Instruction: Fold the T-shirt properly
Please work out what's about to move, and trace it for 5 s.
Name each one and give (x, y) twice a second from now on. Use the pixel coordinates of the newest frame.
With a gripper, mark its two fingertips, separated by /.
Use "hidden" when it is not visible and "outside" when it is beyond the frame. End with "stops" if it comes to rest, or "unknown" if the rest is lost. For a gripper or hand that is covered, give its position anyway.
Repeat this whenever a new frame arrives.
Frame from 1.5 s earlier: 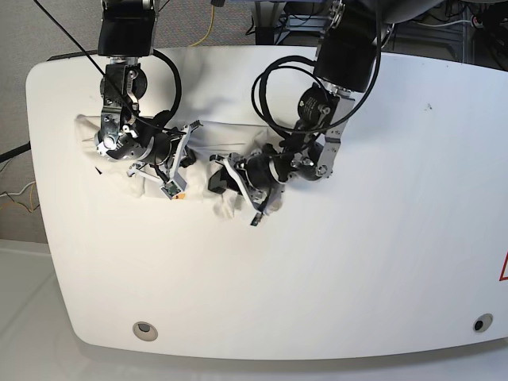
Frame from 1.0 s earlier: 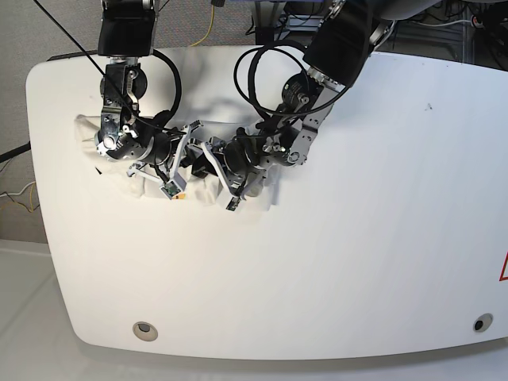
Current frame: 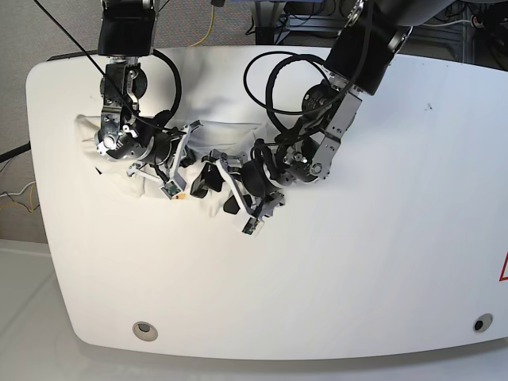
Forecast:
white T-shirt: (190, 161) (191, 161) (192, 161) (193, 161) (194, 161) (191, 161) (177, 159) (172, 158) (171, 158) (171, 157) (168, 156)
robot's left gripper: (225, 212)/(197, 198) (232, 224)/(202, 211) (276, 230)/(245, 219) (269, 212)/(266, 211) (277, 199)/(274, 199) (285, 196)/(282, 196) (289, 196)/(286, 196) (294, 197)/(291, 196) (263, 209)/(260, 209) (220, 211)/(217, 210) (229, 194)/(225, 194)
robot's right gripper: (188, 155)/(187, 156) (188, 155)/(187, 156) (188, 155)/(187, 156) (187, 156)/(187, 156) (187, 156)/(187, 156) (193, 153)/(180, 160) (185, 153)/(170, 162) (176, 157)/(162, 166) (178, 150)/(163, 159) (178, 148)/(163, 157) (164, 148)/(148, 156)

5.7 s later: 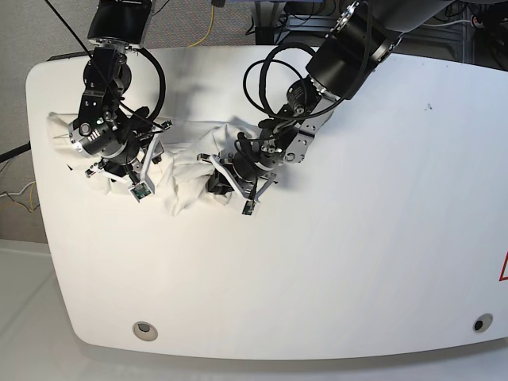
white T-shirt: (164, 160) (168, 160) (202, 177) (224, 188) (225, 188) (225, 188) (224, 188) (223, 189) (225, 189) stops
robot's left gripper: (224, 188)/(221, 187) (231, 188)/(229, 187) (271, 201)/(268, 200) (295, 206)/(292, 205) (294, 206)/(291, 205) (293, 206)/(290, 205) stops
robot's right gripper: (156, 159)/(140, 168) (126, 163)/(108, 169) (121, 163)/(104, 168) (124, 166)/(102, 170) (121, 172)/(79, 171) (114, 173)/(81, 162) (126, 183)/(97, 170) (145, 190)/(116, 177) (141, 179)/(132, 175) (145, 181)/(142, 179) (145, 187)/(141, 186)

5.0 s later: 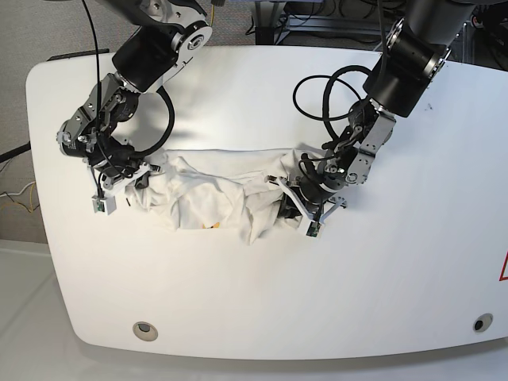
white T-shirt: (227, 189) (232, 190) (239, 192) (247, 193) (253, 193) (256, 193) (260, 195) (263, 195) (263, 193) (267, 189) (271, 188)
robot's left gripper: (291, 208)/(288, 207) (290, 208)/(288, 207) (290, 208)/(287, 207) (286, 209)/(283, 208) (284, 209)/(281, 208) (283, 207)/(280, 207) (282, 207)/(279, 206) (283, 207)/(280, 206) (287, 207)/(272, 203) (292, 205)/(277, 201) (301, 209)/(284, 206)
robot's right gripper: (145, 185)/(141, 184) (160, 195)/(157, 195) (181, 213)/(177, 213) (199, 220)/(196, 221) (229, 215)/(226, 216) (240, 211)/(236, 211) (266, 206)/(263, 208) (272, 199)/(270, 200) stops

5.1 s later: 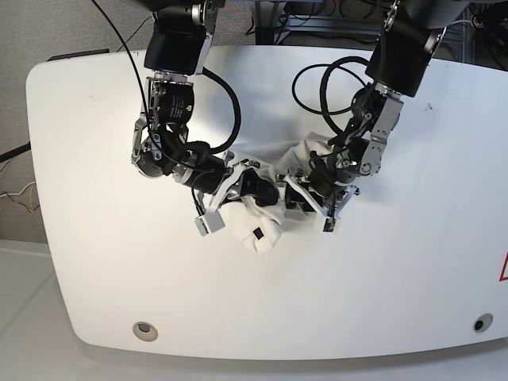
white T-shirt: (271, 188) (276, 189) (278, 189) (282, 189) (296, 189) (307, 189) (311, 186) stops
robot's left gripper: (306, 212)/(289, 209) (312, 234)/(295, 231) (332, 244)/(315, 244) (373, 268)/(354, 269) (376, 266)/(358, 267) (378, 262)/(360, 263) (378, 262)/(360, 263) (377, 262)/(359, 263) (375, 258)/(357, 259) (341, 249)/(322, 248) (331, 246)/(329, 246)
robot's right gripper: (273, 200)/(270, 201) (273, 200)/(270, 200) (273, 199)/(270, 200) (274, 199)/(271, 200) (301, 195)/(298, 196) (316, 188)/(305, 194) (333, 176)/(308, 192) (338, 174)/(314, 190) (316, 187)/(291, 198) (293, 203)/(289, 205) (275, 220)/(274, 221)

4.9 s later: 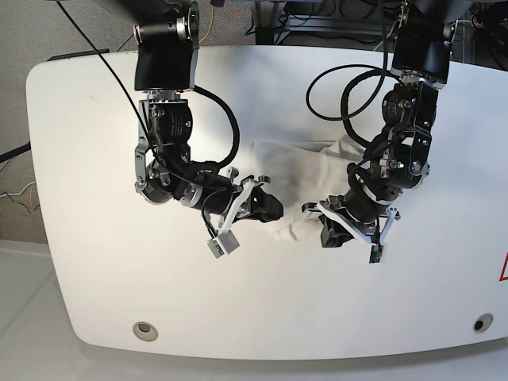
white T-shirt: (308, 184) (309, 184) (310, 185) (311, 185) (309, 182) (308, 179) (301, 178) (277, 177) (274, 176) (268, 177) (263, 178)
robot's left gripper: (331, 248)/(330, 248) (337, 221)/(335, 221) (329, 195)/(327, 195) (323, 186)/(322, 186) (334, 184)/(333, 184) (341, 182)/(339, 182) (347, 194)/(346, 194) (337, 209)/(336, 209) (317, 210)/(316, 210) (298, 216)/(297, 215) (295, 229)/(293, 229)
robot's right gripper: (278, 215)/(276, 216) (274, 225)/(272, 225) (277, 227)/(275, 227) (303, 216)/(301, 216) (298, 211)/(296, 212) (290, 203)/(289, 203) (265, 186)/(264, 186) (241, 170)/(239, 170) (252, 161)/(251, 161) (251, 169)/(250, 169) (250, 189)/(248, 189)

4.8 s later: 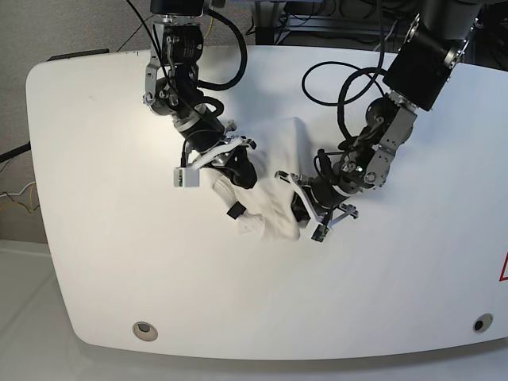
white T-shirt: (264, 178) (263, 178) (263, 177) (263, 177) (263, 177) (263, 177) (263, 177) (276, 178) stops
robot's left gripper: (290, 221)/(289, 220) (301, 229)/(300, 228) (331, 211)/(329, 211) (350, 192)/(349, 192) (360, 184)/(358, 184) stops
robot's right gripper: (251, 186)/(250, 186) (235, 195)/(234, 195) (206, 209)/(194, 210) (217, 195)/(189, 199) (223, 180)/(199, 184) (219, 178)/(195, 183) (216, 180)/(204, 182) (233, 172)/(221, 174) (232, 179)/(224, 181) (227, 181)/(226, 182) (243, 188)/(214, 193)

